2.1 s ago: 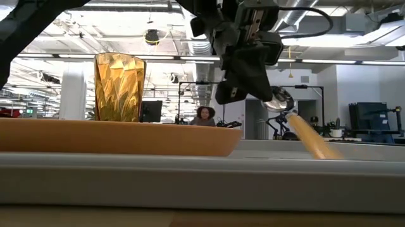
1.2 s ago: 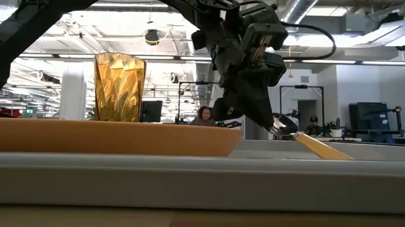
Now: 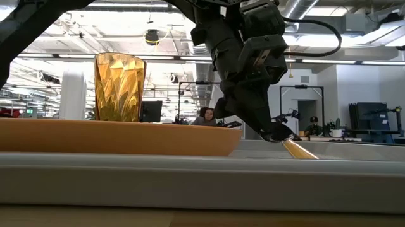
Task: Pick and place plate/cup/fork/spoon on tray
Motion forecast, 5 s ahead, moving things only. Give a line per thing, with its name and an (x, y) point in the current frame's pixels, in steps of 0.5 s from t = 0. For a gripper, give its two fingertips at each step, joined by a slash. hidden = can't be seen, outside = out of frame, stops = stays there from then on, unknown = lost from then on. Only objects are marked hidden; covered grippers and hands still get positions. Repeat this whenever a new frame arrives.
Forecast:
spoon with yellow handle: (294, 145) (283, 151) (277, 153) stops
fork with peach handle: hidden hidden hidden hidden hidden hidden hidden (375, 47) (356, 41) stops
robot's left gripper: (265, 134)/(268, 132) (261, 136)/(264, 134) (258, 132)/(262, 129) (283, 42)/(286, 35) (275, 35)/(283, 11) (274, 38)/(284, 14) (275, 46)/(286, 24) (296, 40)/(307, 15) (294, 44)/(306, 21) (296, 39)/(300, 32) (295, 40)/(296, 37)
robot's right gripper: outside outside outside outside outside outside outside (383, 51)/(386, 52) (354, 42)/(357, 45) (352, 39)/(354, 42) (353, 44)/(355, 47)

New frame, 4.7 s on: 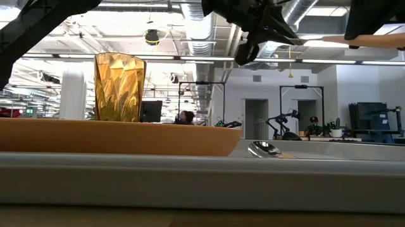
fork with peach handle: (353, 40) (355, 41) (355, 48) (351, 54) (355, 83) (360, 117) (359, 134) (353, 139) (348, 144) (346, 146) (343, 150)
robot's left gripper: (297, 38)/(298, 37) (295, 40)/(297, 36) (293, 40)/(293, 40) (284, 45)/(284, 45) (312, 71)/(312, 71) (316, 96)/(316, 96) (303, 106)/(303, 106) (304, 121)/(304, 121) (297, 123)/(297, 123) (295, 128)/(295, 128) (293, 136)/(293, 136)
robot's right gripper: (353, 42)/(355, 46) (353, 45)/(356, 48) (352, 45)/(355, 48) outside outside outside outside stops

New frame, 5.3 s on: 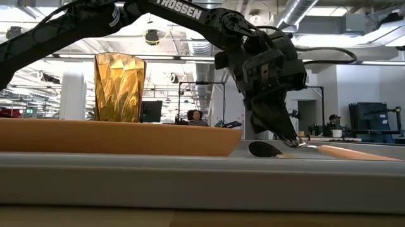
fork with peach handle: (340, 152) (337, 154) (320, 156) stops
robot's left gripper: (291, 141)/(291, 140) (289, 146)/(290, 143) (295, 147)/(296, 138) (282, 10)/outside outside outside outside outside outside outside outside
robot's right gripper: outside outside outside outside (296, 89)/(304, 98) (264, 134)/(271, 137) (257, 131)/(265, 134) (261, 133)/(269, 135) (257, 133)/(267, 135) (248, 129)/(259, 132) (257, 131)/(267, 136)

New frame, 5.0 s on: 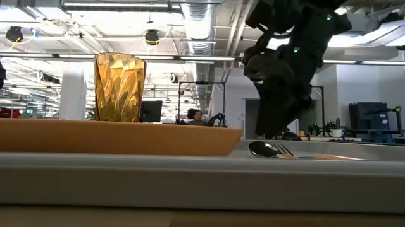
robot's left gripper: outside outside outside outside outside outside outside outside outside outside (107, 20)/(101, 6)
robot's right gripper: (257, 131)/(267, 136) (259, 131)/(269, 135) (259, 135)/(269, 138) (263, 141)/(273, 145) (268, 144)/(278, 147) (259, 135)/(269, 140) (260, 27)/(263, 41) (302, 3)/(300, 21) (315, 25)/(312, 42) (317, 44)/(313, 60) (317, 51)/(313, 66)

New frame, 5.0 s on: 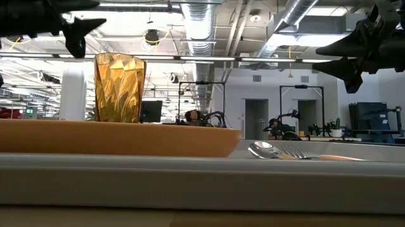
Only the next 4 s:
robot's left gripper: (107, 20)/(101, 6) (110, 32)/(104, 19) (111, 40)/(105, 28) (112, 45)/(109, 33) (111, 64)/(109, 53) stops
robot's right gripper: (317, 51)/(313, 66) (317, 54)/(313, 68) (317, 59)/(313, 73) (317, 63)/(314, 76) stops

